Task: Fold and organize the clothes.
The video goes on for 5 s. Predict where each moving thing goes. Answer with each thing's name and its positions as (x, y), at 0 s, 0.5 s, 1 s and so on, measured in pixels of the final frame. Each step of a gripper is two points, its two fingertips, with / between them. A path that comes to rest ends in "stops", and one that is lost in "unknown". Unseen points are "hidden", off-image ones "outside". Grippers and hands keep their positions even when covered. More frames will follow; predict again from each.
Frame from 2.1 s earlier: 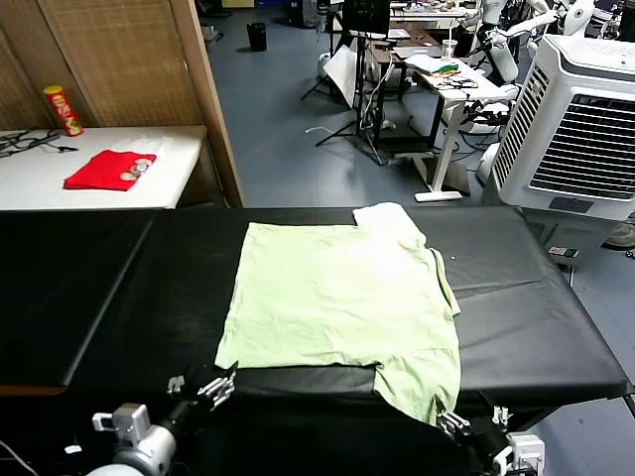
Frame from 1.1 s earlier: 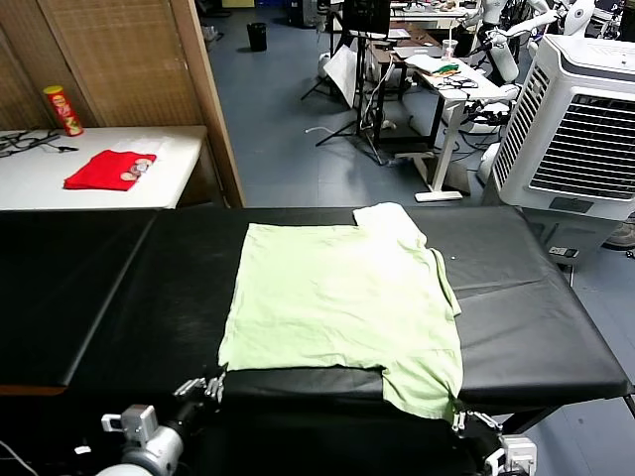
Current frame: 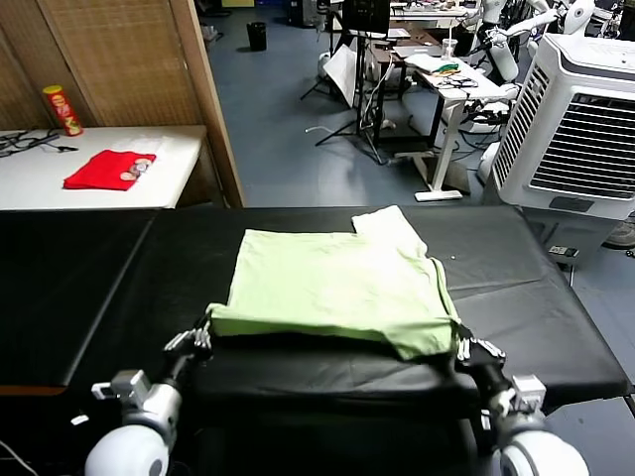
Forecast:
light green shirt: (341, 284) (339, 280) (339, 280) (339, 280) (334, 288) (328, 310) stops
robot's left gripper: (212, 309)/(215, 308) (223, 299)/(226, 299) (212, 313)/(239, 314) (215, 331)/(241, 332) (212, 338)/(215, 339) (196, 377)/(207, 378) (179, 349)/(222, 352) (215, 261)/(250, 262) (219, 254)/(250, 254) (234, 263)/(248, 263) (240, 260)/(242, 260)
robot's right gripper: (454, 295)/(451, 296) (440, 287)/(434, 288) (464, 319)/(427, 325) (442, 331)/(433, 333) (449, 347)/(446, 348) (452, 367)/(430, 372) (463, 305)/(423, 312) (431, 238)/(399, 242) (413, 236)/(384, 240) (399, 243)/(384, 245) (400, 231)/(398, 231)

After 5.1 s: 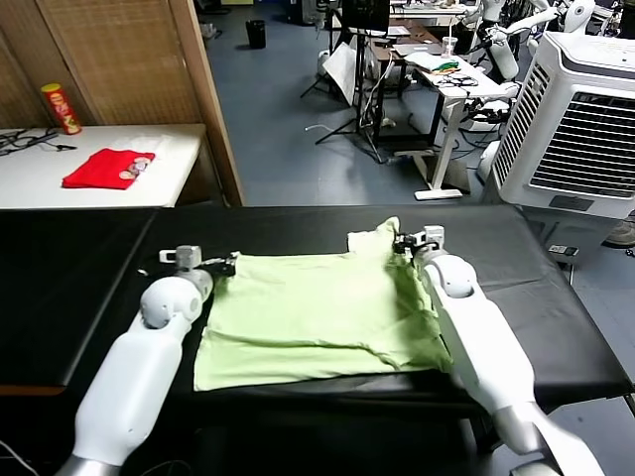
light green shirt: (326, 310) (327, 318) (327, 331) (325, 339) (325, 339) (325, 339) (321, 338) (321, 338) (321, 338) (322, 339) (260, 327)
robot's left gripper: (236, 258)/(239, 258) (222, 274)/(225, 274) (217, 320)/(220, 320) (211, 342)/(222, 344) (200, 319)/(237, 322) (207, 319)/(238, 319) (217, 312)/(220, 312) (190, 308)/(221, 309) (191, 340)/(226, 334) (215, 345)/(219, 344) (155, 311)/(159, 312)
robot's right gripper: (402, 230)/(400, 231) (421, 255)/(418, 255) (429, 296)/(427, 296) (439, 311)/(421, 316) (443, 275)/(408, 282) (423, 282)/(401, 285) (417, 291)/(414, 291) (437, 292)/(404, 294) (436, 289)/(400, 292) (441, 287)/(404, 289) (444, 288)/(406, 289)

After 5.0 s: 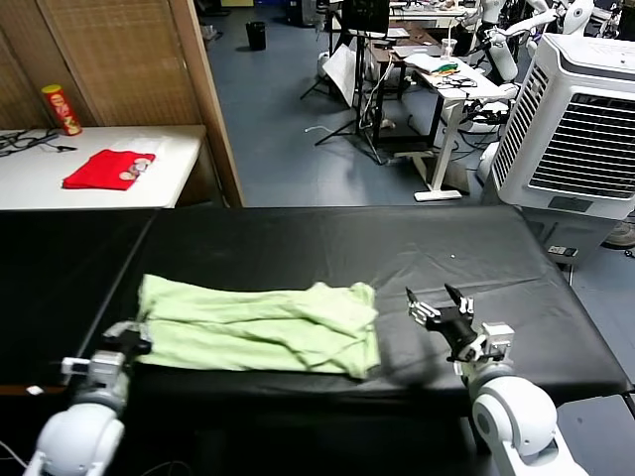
light green shirt: (260, 327) (264, 327) (275, 327) (286, 326) (291, 326) (291, 326) (291, 326) (271, 323) (194, 309) (133, 293) (185, 301)
robot's left gripper: (155, 311)/(159, 312) (206, 309)/(210, 309) (313, 303)/(316, 303) (322, 303)/(339, 303) (248, 292)/(285, 293) (214, 310)/(250, 306) (224, 325)/(248, 309) (238, 316)/(241, 314) (153, 291)/(157, 291) (115, 254)/(119, 255) (219, 272)/(223, 272)
robot's right gripper: (444, 288)/(406, 289) (443, 302)/(404, 304) (454, 317)/(415, 317) (426, 307)/(389, 311) (370, 297)/(336, 310) (378, 294)/(342, 307) (381, 283)/(344, 295) (387, 284)/(349, 294) (399, 288)/(361, 297) (400, 292)/(361, 302) (416, 296)/(377, 304)

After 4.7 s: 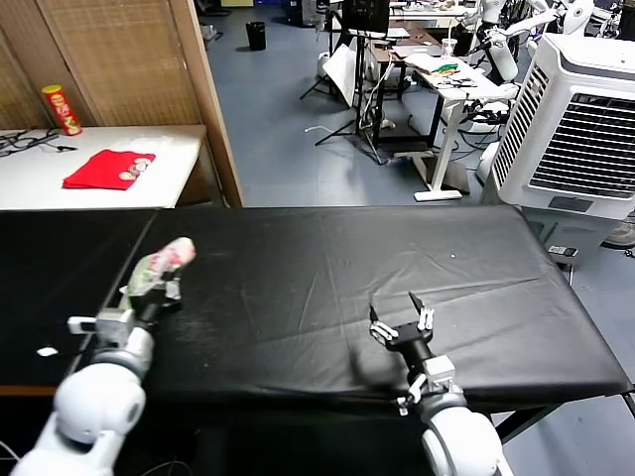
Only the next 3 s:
light green shirt: (146, 290) (210, 308) (214, 309) (225, 310) (240, 313) (258, 316) (272, 319)
robot's left gripper: (162, 266)/(166, 266) (248, 279)/(255, 279) (250, 277)/(291, 284) (211, 286)/(254, 290) (193, 293)/(237, 296) (191, 312)/(234, 313) (174, 346)/(218, 347)
robot's right gripper: (407, 294)/(368, 304) (405, 297)/(368, 306) (336, 308)/(304, 315) (281, 315)/(261, 320) (311, 328)/(308, 329) (374, 337)/(340, 345) (418, 338)/(377, 349)

